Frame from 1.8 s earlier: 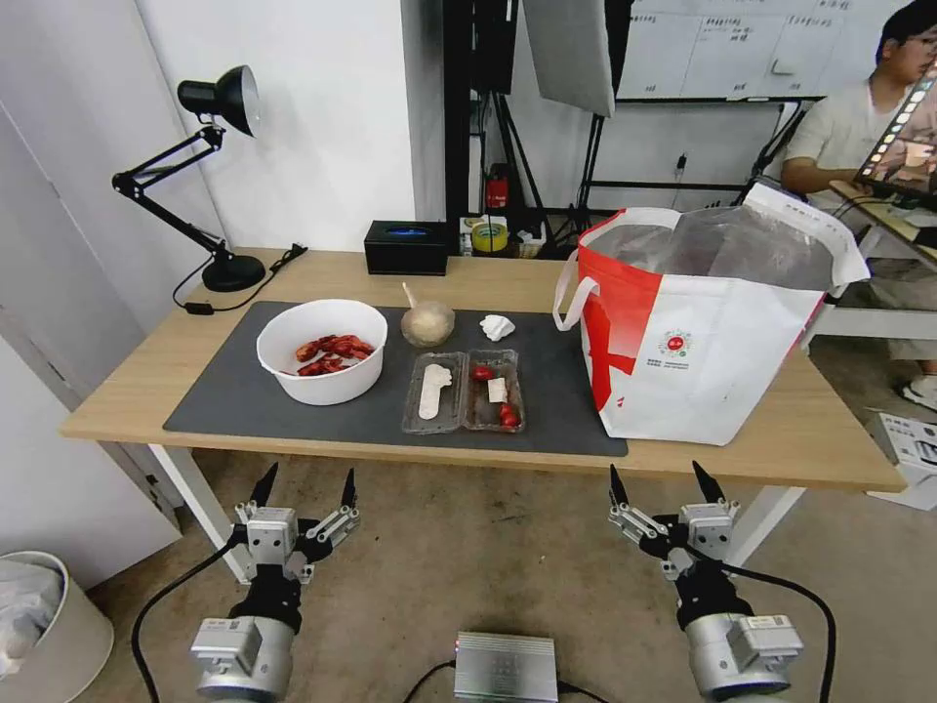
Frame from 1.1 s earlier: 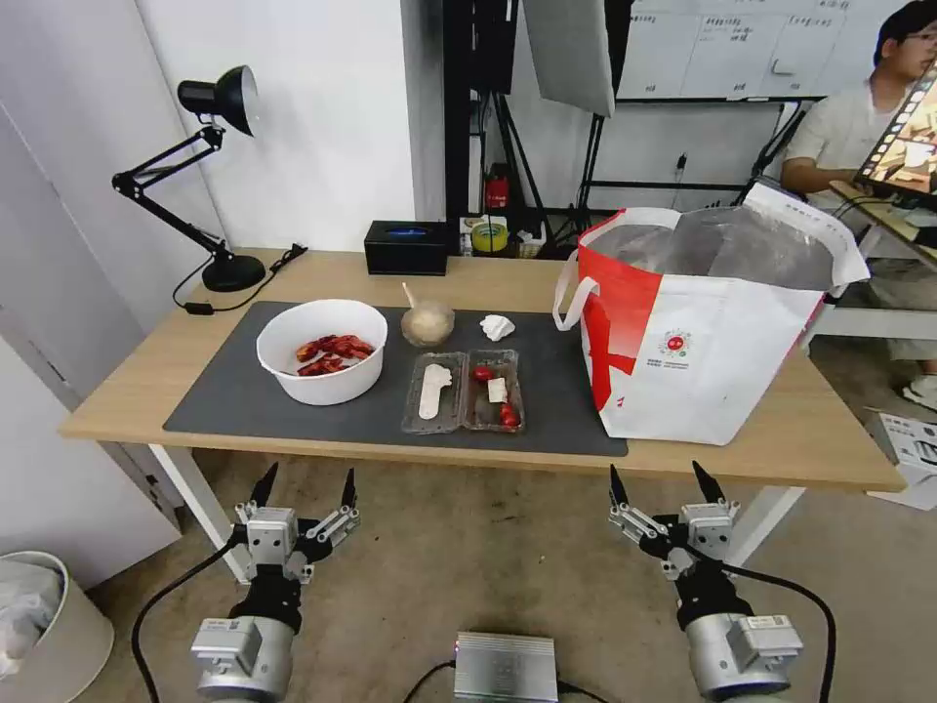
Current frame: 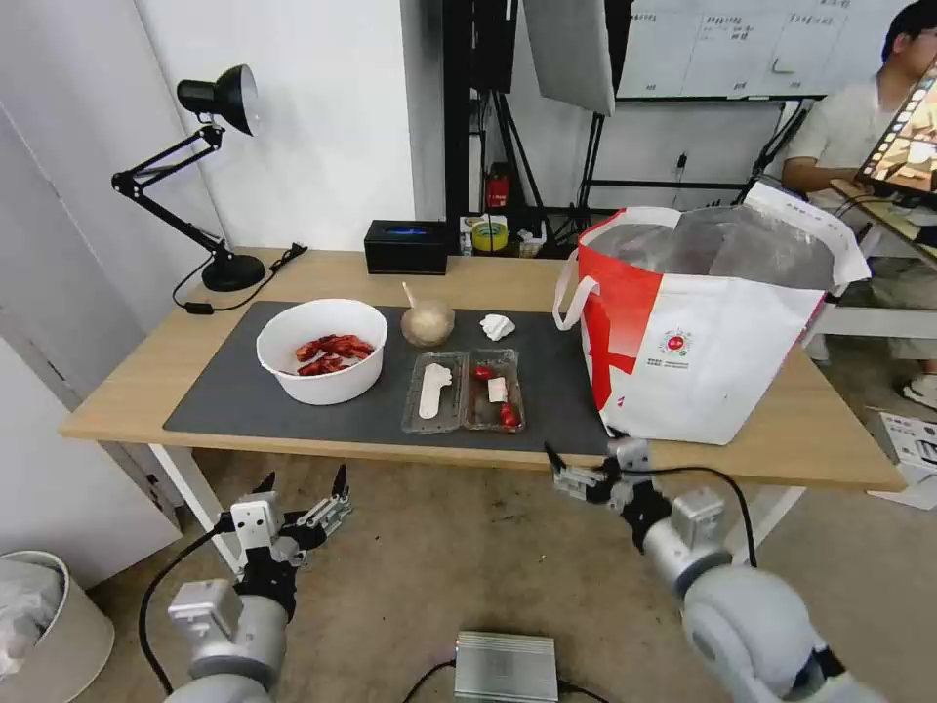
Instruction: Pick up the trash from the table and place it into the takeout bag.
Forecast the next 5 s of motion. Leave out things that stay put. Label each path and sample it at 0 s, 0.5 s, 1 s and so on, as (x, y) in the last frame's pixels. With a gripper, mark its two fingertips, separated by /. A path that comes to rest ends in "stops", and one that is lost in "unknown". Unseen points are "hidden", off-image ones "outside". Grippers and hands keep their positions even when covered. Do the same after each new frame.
robot's left gripper: (271, 478)/(344, 468) (285, 472)/(352, 453) (335, 470)/(385, 442) (393, 469)/(423, 429) (430, 454)/(456, 411) (443, 445)/(469, 399) (441, 442)/(467, 396) (437, 435)/(460, 387) (433, 434)/(454, 386) (429, 434)/(450, 385) (424, 421)/(443, 372)
robot's right gripper: (609, 428)/(547, 447) (606, 411)/(544, 432) (608, 408)/(547, 431) (622, 400)/(559, 423) (636, 400)/(572, 423) (649, 399)/(584, 421) (650, 404)/(585, 424) (650, 408)/(585, 428) (644, 411)/(580, 432) stops

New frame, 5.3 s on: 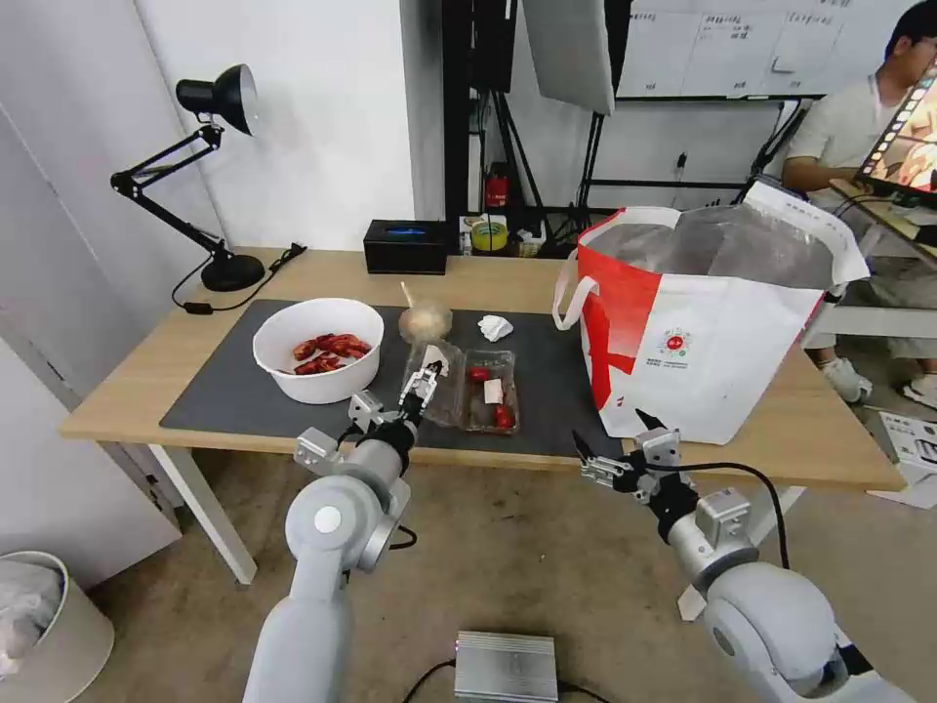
clear plastic clamshell box: (461, 387) (471, 385) (482, 383) (488, 388) stops
robot's left gripper: (422, 411)/(440, 362) (424, 397)/(441, 347) (449, 393)/(468, 345) (483, 404)/(510, 359) (436, 377)/(481, 360) (449, 353)/(465, 361) (493, 379)/(493, 379) (496, 391)/(496, 391) (494, 395)/(494, 395) (505, 391)/(505, 391) (511, 394)/(511, 394)
robot's right gripper: (639, 414)/(575, 435) (639, 414)/(575, 435) (643, 411)/(579, 432) (653, 413)/(587, 433) (654, 409)/(588, 429) (656, 404)/(590, 420) (646, 400)/(591, 396) (628, 397)/(583, 382) (602, 392)/(570, 365) (590, 387)/(559, 356) (563, 388)/(530, 358)

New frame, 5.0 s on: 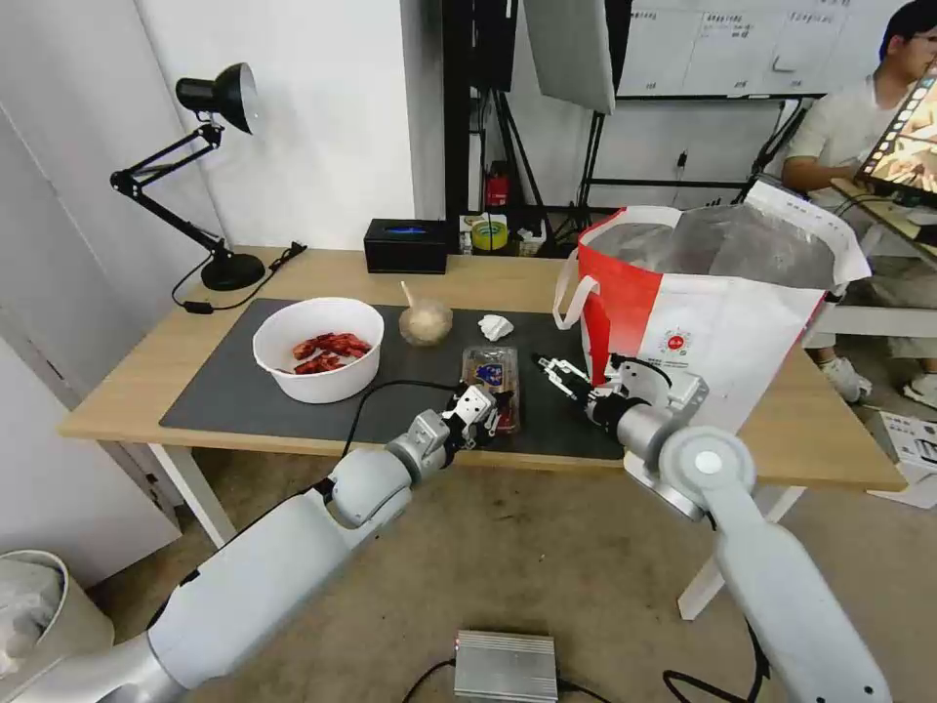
robot's left gripper: (511, 394)/(511, 394) (509, 388)/(510, 388) (508, 392)/(509, 392) (509, 395)/(509, 395) (508, 394)/(508, 394) (508, 393)/(508, 394) (511, 394)/(511, 394) (511, 394)/(511, 394) (510, 391)/(510, 391) (471, 390)/(471, 390) (427, 402)/(427, 402)
robot's right gripper: (563, 388)/(530, 358) (548, 389)/(515, 359) (537, 386)/(502, 358) (528, 380)/(492, 352) (513, 382)/(476, 354) (505, 383)/(468, 355) (499, 384)/(467, 361) (493, 387)/(481, 380) (489, 385)/(489, 384) stops

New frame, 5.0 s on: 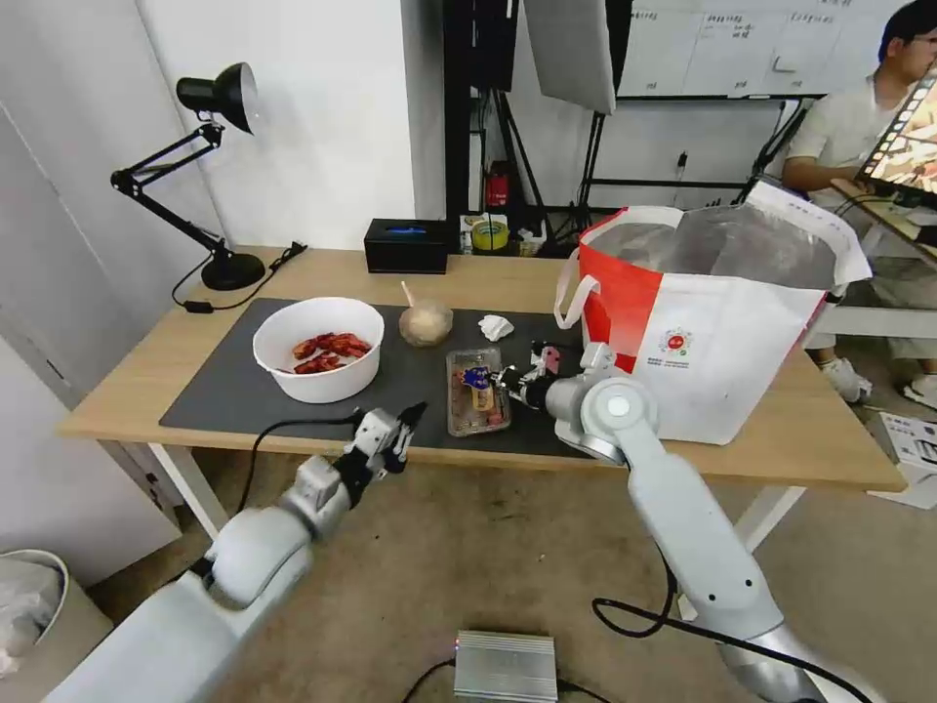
clear plastic clamshell box: (477, 391) (488, 363) (541, 262) (642, 184) (695, 197) (693, 230) (685, 245) hidden hidden hidden hidden
robot's left gripper: (427, 402)/(427, 402) (377, 422)/(401, 434) (322, 426)/(383, 446) (320, 429)/(384, 450) (329, 431)/(393, 452) (330, 431)/(393, 452) (331, 432)/(395, 453) (328, 428)/(392, 449) (319, 423)/(385, 444) (311, 423)/(377, 444) (307, 443)/(371, 463)
robot's right gripper: (488, 378)/(488, 378) (494, 350)/(494, 350) (543, 245)/(543, 245) (673, 140)/(673, 140) (723, 184)/(722, 184) (710, 210)/(710, 210) (715, 228)/(701, 228) (711, 225)/(658, 224) (638, 259)/(576, 274) (616, 358)/(559, 384) (627, 423)/(566, 440)

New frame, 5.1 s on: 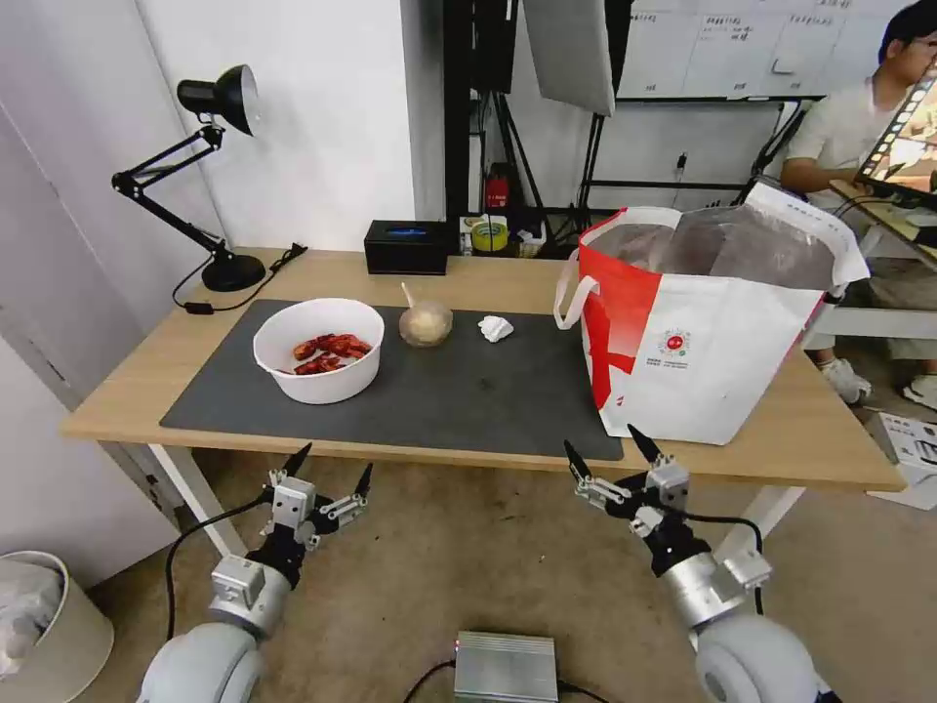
robot's right gripper: (628, 430)/(567, 446) (629, 440)/(569, 454) (622, 441)/(563, 454) (576, 384)/(518, 402) (539, 343)/(484, 360) (524, 315)/(473, 329) (512, 316)/(463, 327) (516, 321)/(468, 329) (515, 325)/(468, 327) (521, 325)/(474, 326) (506, 326)/(484, 327)

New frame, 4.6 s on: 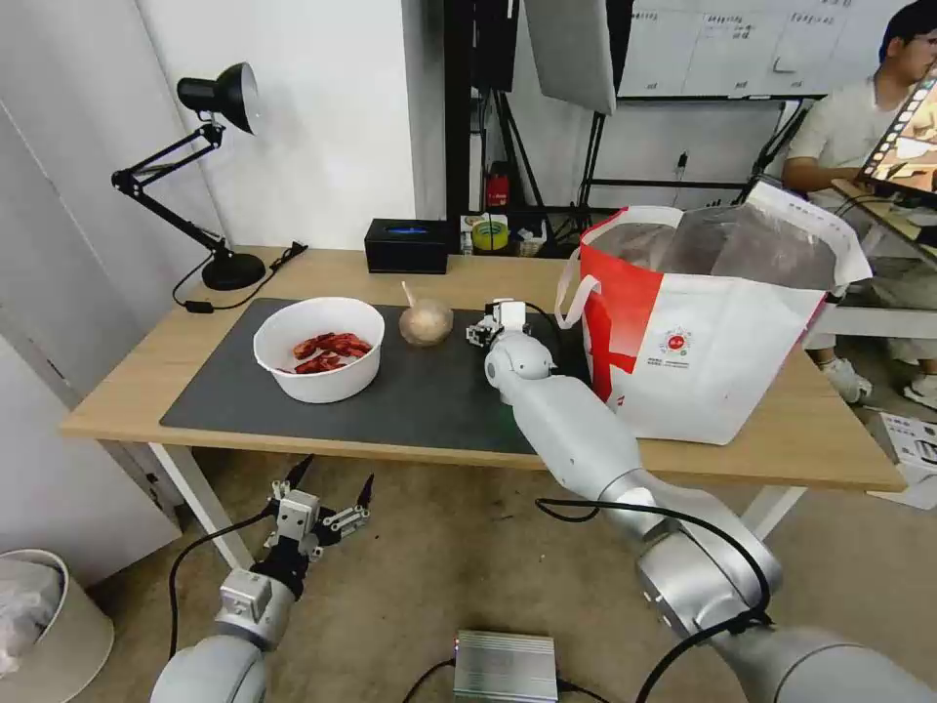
crumpled white tissue: (496, 327) (497, 323) (501, 313) (507, 297) (535, 285) (607, 266) (679, 246) (722, 234) hidden hidden hidden
robot's right gripper: (519, 325)/(475, 326) (504, 327)/(486, 328) (493, 323)/(493, 323) (493, 313)/(493, 313) (531, 255)/(531, 255) (682, 204)/(682, 204) (713, 241)/(712, 241) (721, 242)/(697, 239) (736, 247)/(672, 241) (693, 207)/(625, 203) (600, 283)/(542, 305)

